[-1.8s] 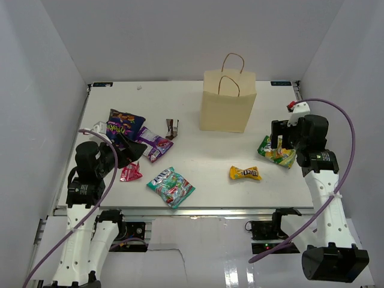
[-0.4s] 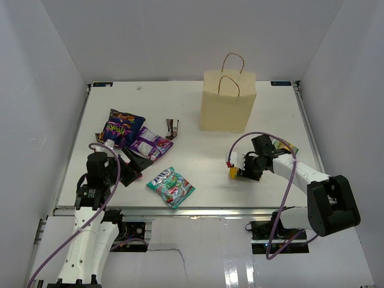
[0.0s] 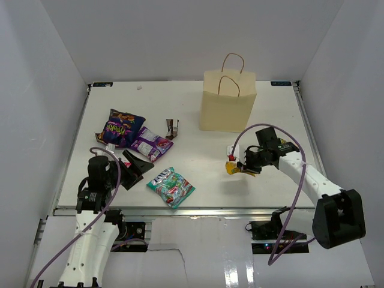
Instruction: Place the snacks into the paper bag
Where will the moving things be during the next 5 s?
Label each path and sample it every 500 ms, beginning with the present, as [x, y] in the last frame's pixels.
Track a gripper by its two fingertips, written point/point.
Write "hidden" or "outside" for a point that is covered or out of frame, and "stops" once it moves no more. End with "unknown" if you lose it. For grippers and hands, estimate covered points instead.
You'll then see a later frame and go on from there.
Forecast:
yellow M&M's packet: [241, 169] [236, 95] hidden hidden hidden hidden hidden hidden hidden hidden hidden
teal Fox's candy bag: [171, 187] [171, 187] [171, 187] [172, 187] [176, 183] [185, 171] [196, 166] [203, 165] [223, 81] [234, 54] hidden
robot's left gripper: [142, 176]/[152, 164] [145, 179]/[155, 167] [145, 184]/[154, 170] [149, 198]/[161, 183] [165, 188]/[170, 183] [174, 170]/[176, 168] [190, 168]/[192, 168] [190, 167]/[196, 166] [172, 157]/[184, 158] [163, 164]/[177, 162] [157, 168]/[172, 161]
robot's right gripper: [241, 170]/[241, 168] [236, 75]/[238, 73] [234, 72]/[237, 70] [246, 82]/[261, 71] [247, 137]/[256, 120] [225, 179]/[229, 166] [198, 159]/[206, 153] [200, 157]/[201, 156] [219, 84]/[220, 81] [240, 45]/[242, 42] [231, 77]/[240, 63]

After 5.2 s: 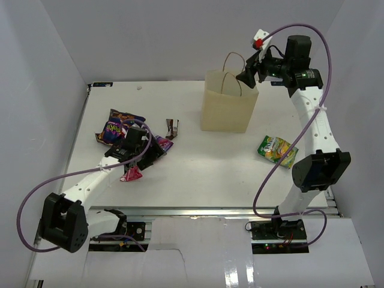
purple and white snack bag: [152, 144] [152, 144] [155, 145] [160, 152] [185, 156] [196, 162] [200, 156] [199, 127] [206, 76] [229, 52] [233, 74]
robot's left gripper: [152, 163]/[165, 153] [147, 162]/[160, 150] [151, 155]/[159, 148] [159, 160]/[159, 160] [185, 165]/[185, 165] [195, 173]/[195, 173] [199, 175]/[199, 175] [194, 165]/[201, 169] [166, 159]/[179, 163] [154, 166]/[168, 165] [150, 168]/[166, 165]
robot's right gripper: [237, 76]/[247, 61] [252, 119]/[261, 106] [248, 139]/[255, 126] [235, 178]/[234, 164] [208, 168]/[215, 157] [198, 156]/[208, 154] [199, 163]/[202, 165] [202, 143]/[202, 142] [212, 70]/[213, 66] [232, 53]/[234, 49] [235, 81]/[237, 77]

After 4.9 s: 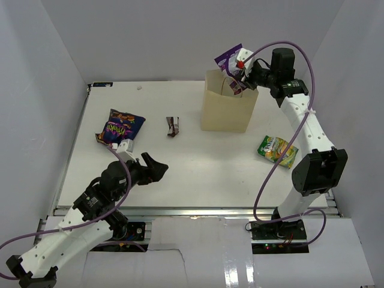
purple and white snack bag: [234, 69] [232, 84] [231, 92] stops
small red snack packet: hidden hidden hidden hidden [146, 161] [182, 158] [194, 171] [199, 177] [201, 176] [209, 128] [235, 52]
robot's left gripper: [152, 168]/[167, 165] [146, 173]/[162, 165] [132, 178]/[151, 169] [132, 172]/[144, 168] [144, 164]/[146, 163] [181, 162]/[182, 162] [197, 178]/[198, 178] [198, 177]/[199, 177] [197, 170]/[201, 172] [172, 149]/[186, 155] [164, 156]/[180, 157]
robot's right gripper: [235, 77]/[236, 74] [246, 76]/[253, 65] [254, 109]/[264, 97] [248, 139]/[256, 129] [239, 149]/[243, 138] [223, 176]/[214, 153] [209, 181]/[194, 162] [205, 183]/[195, 172] [202, 178]/[200, 176] [211, 129]/[211, 127] [234, 53]/[235, 52]

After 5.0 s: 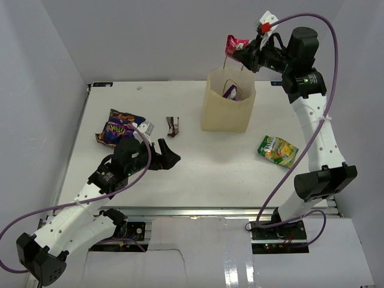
brown chocolate bar: [173, 127] [173, 127] [173, 127] [173, 127] [172, 135] [186, 160] [187, 162] [187, 161] [186, 156] [193, 115] [221, 73]
robot's left gripper: [164, 156]/[180, 157] [162, 150]/[180, 147] [163, 128]/[175, 125] [170, 128]/[175, 127] [172, 136]/[173, 136] [186, 163]/[186, 163] [187, 163]/[187, 163] [187, 163]/[187, 163] [186, 161]/[189, 162] [172, 157]/[181, 159] [161, 162]/[172, 162]
robot's right gripper: [234, 53]/[235, 52] [231, 80]/[238, 73] [254, 106]/[267, 90] [249, 138]/[258, 123] [230, 160]/[233, 148] [195, 156]/[201, 150] [187, 150]/[194, 148] [185, 150]/[189, 149] [185, 148]/[185, 148] [190, 113]/[190, 113] [230, 49]/[231, 48]

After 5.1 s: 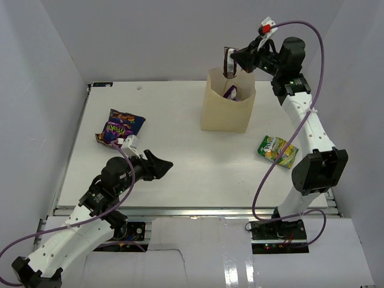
green and yellow candy bag: [278, 151] [278, 151] [278, 151] [278, 151] [278, 151] [280, 151] [254, 160] [246, 129] [257, 51] [240, 68] [236, 82]
robot's left gripper: [161, 163]/[172, 163] [157, 166]/[171, 163] [157, 171]/[171, 165] [161, 173]/[175, 166] [166, 174]/[179, 167] [179, 173]/[190, 163] [186, 168]/[197, 158] [174, 163]/[186, 155] [162, 158]/[174, 152] [159, 163]/[173, 156] [155, 162]/[170, 154]
robot's right gripper: [231, 54]/[232, 53] [246, 77]/[261, 66] [268, 151]/[283, 139] [271, 161]/[286, 150] [270, 162]/[284, 150] [275, 154]/[279, 152] [256, 162]/[256, 161] [248, 131]/[248, 130] [258, 46]/[259, 46] [241, 69]/[242, 69] [238, 79]/[239, 78]

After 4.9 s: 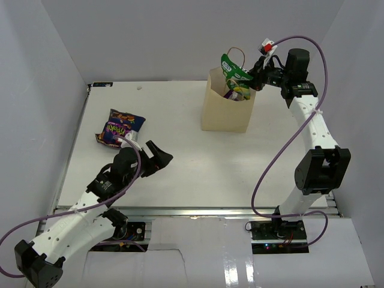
green and yellow candy bag: [237, 77] [235, 94] [235, 98] stops
dark blue chip bag: [121, 128] [121, 128] [121, 128] [121, 128] [121, 128] [120, 128] [116, 137] [142, 144] [155, 152] [160, 156] [162, 158]
robot's left gripper: [157, 163]/[171, 156] [145, 151]/[162, 141] [122, 146]/[131, 130] [116, 150]/[123, 133] [115, 151]/[122, 137] [121, 137]/[121, 137] [121, 127]/[121, 127] [145, 134]/[145, 134] [158, 143]/[158, 143] [164, 147]/[164, 147] [166, 148]/[166, 148]
robot's right gripper: [238, 78]/[239, 77] [238, 79]/[244, 73] [259, 94]/[274, 78] [253, 126]/[265, 111] [253, 127]/[265, 112] [251, 128]/[259, 108] [234, 137]/[236, 113] [199, 163]/[196, 138] [178, 158]/[179, 134] [170, 163]/[171, 141] [168, 157]/[168, 150]

